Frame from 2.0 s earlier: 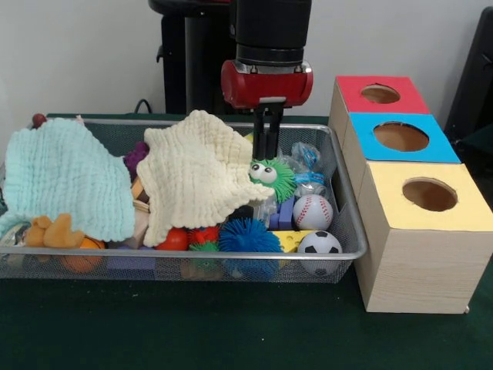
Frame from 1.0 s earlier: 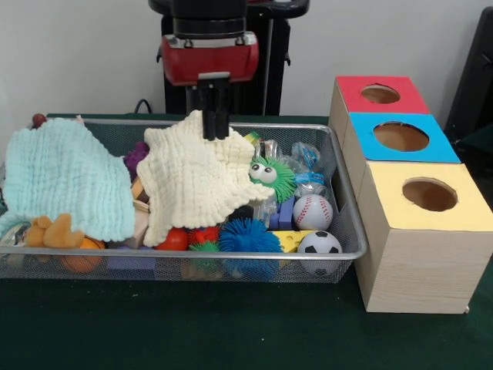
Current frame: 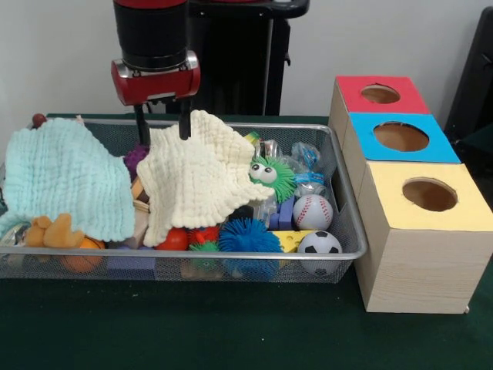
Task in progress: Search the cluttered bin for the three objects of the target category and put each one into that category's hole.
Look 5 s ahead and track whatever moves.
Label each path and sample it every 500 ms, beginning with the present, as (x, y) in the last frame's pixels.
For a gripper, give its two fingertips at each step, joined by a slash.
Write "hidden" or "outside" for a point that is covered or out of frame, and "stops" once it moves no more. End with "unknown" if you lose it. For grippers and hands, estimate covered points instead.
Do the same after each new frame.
cream cloth: (197, 176) (197, 176) (197, 176) (197, 177) (206, 180) (211, 180) (215, 183) (235, 177) (289, 160) (324, 154) (327, 157)
multicoloured rubber caterpillar: (204, 236) (204, 236) (204, 236) (204, 236) (205, 240) (206, 243) (211, 240) (237, 211) (298, 176) (331, 166) (329, 168)
green spiky ball: hidden hidden hidden hidden hidden hidden hidden (194, 177) (190, 171) stops
gripper: (176, 141)/(147, 147) (191, 147)/(163, 155) (187, 170)/(161, 178) (187, 183)/(161, 192) (212, 206)/(186, 218) (205, 226)/(205, 226) (215, 223)/(215, 223) (227, 175)/(227, 175) (290, 127)/(290, 127) (330, 119)/(330, 119) (323, 125)/(323, 125)

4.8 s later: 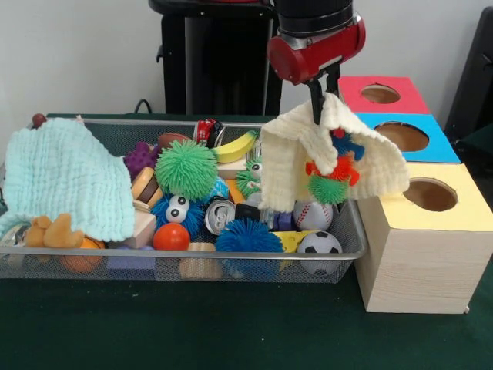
cream cloth: (330, 153) (324, 162) (314, 183) (310, 194) stops
multicoloured rubber caterpillar: (334, 165) (320, 173) (307, 206) (300, 223) stops
gripper: (328, 121)/(328, 121) (316, 130)/(316, 130) (309, 133)/(287, 144) (295, 132)/(274, 142) (214, 127)/(186, 133) (119, 141)/(86, 145) (103, 178)/(70, 184) (115, 207)/(85, 215) (131, 224)/(104, 234) (121, 228)/(95, 238) (117, 232)/(90, 242)

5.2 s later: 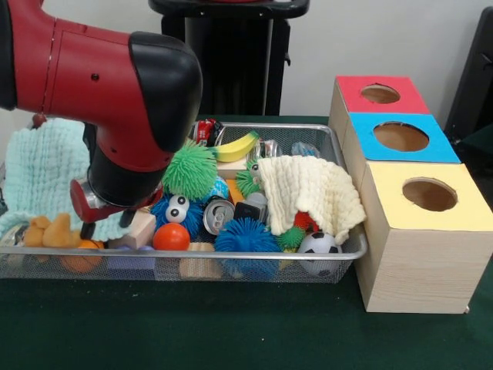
light blue cloth: (65, 182) (64, 180) (63, 179) (63, 179) (63, 178) (62, 177) (68, 169) (110, 176) (189, 192) (268, 201) (285, 205)
crumpled colourful wrapper: hidden hidden hidden hidden hidden hidden (75, 142) (85, 138) (105, 140) (115, 144) (115, 144)
gripper: (117, 232)/(90, 242) (114, 223)/(87, 233) (110, 221)/(83, 230) (111, 221)/(83, 230) (99, 226)/(99, 226) (98, 224)/(98, 224) (125, 188)/(125, 188) (177, 173)/(177, 173) (257, 175)/(257, 175) (367, 146)/(367, 146) (381, 140)/(381, 140)

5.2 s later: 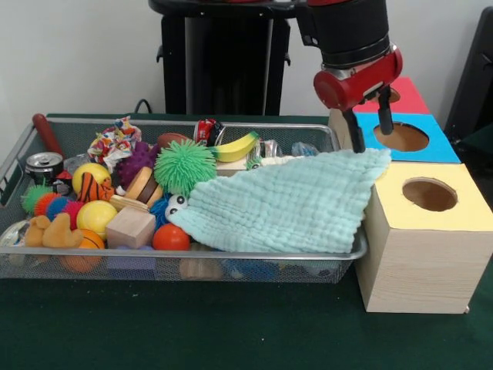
gripper: (379, 140)/(370, 146) (373, 139)/(352, 153) (337, 137)/(315, 149) (286, 140)/(263, 151) (210, 157)/(185, 166) (168, 166)/(142, 175) (142, 161)/(116, 171) (128, 159)/(103, 168) (106, 133)/(81, 141) (110, 114)/(86, 122) (123, 118)/(100, 127)

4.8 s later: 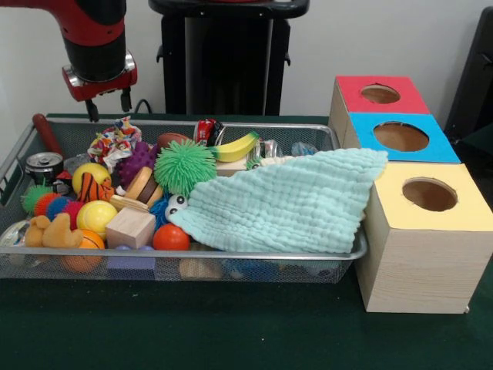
crumpled colourful wrapper: (115, 144) (115, 145) (115, 146) (119, 150) (123, 153) (127, 151) (134, 144) (151, 134) (194, 119) (247, 108) (285, 97)
green spiky ball: (186, 168) (186, 168) (186, 168) (186, 168) (186, 168) (186, 168) (188, 170) (193, 176) (199, 185) stops
purple knobbly ball: (139, 163) (139, 163) (139, 163) (139, 163) (139, 163) (141, 165) (144, 168) (152, 166) (164, 158) stops
brown toy football: (176, 147) (176, 147) (176, 147) (176, 147) (176, 147) (177, 148) (185, 150) (197, 153) (209, 155) (202, 154) (202, 154)
gripper: (118, 112)/(95, 121) (125, 126)/(102, 135) (124, 130)/(101, 138) (134, 135)/(113, 144) (142, 146)/(121, 155) (148, 148)/(132, 157) (156, 155)/(156, 155) (169, 148)/(169, 148) (219, 128)/(219, 128) (276, 101)/(276, 101) (303, 79)/(303, 79)

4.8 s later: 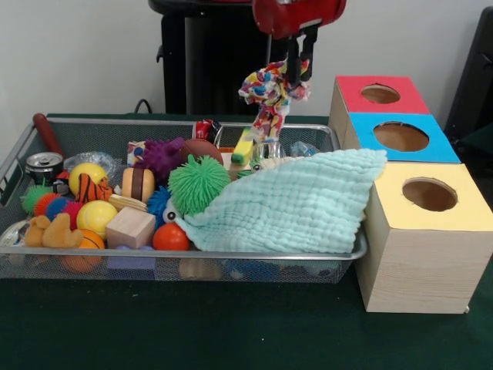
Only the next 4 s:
crumpled colourful wrapper: (273, 96) (311, 99) (366, 108) (410, 126) (425, 147) (442, 163) (451, 175) (447, 185) (448, 182)
gripper: (295, 85)/(295, 85) (327, 72)/(327, 72) (389, 82)/(389, 82) (447, 100)/(447, 100) (453, 123)/(453, 123) (473, 132)/(473, 132) (481, 148)/(481, 148) (471, 170)/(471, 170) (475, 164)/(475, 164)

